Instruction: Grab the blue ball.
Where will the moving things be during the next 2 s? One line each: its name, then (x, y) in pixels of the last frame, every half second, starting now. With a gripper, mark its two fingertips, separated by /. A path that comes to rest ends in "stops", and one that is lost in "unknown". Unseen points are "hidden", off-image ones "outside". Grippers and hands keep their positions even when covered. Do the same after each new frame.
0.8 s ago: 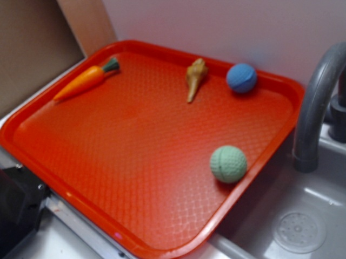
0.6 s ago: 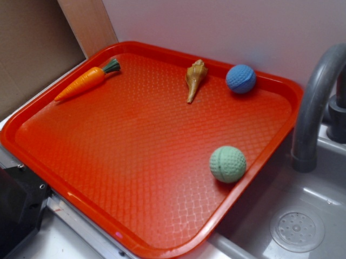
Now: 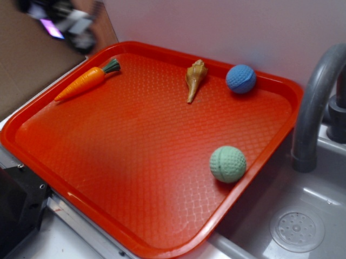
blue ball: (241, 79) (241, 79) (241, 79) (236, 78) (206, 51)
black robot gripper: (68, 33)/(86, 47) (153, 58)/(180, 77) (210, 76)/(240, 98) (213, 79)/(239, 98) (176, 54)/(205, 72)

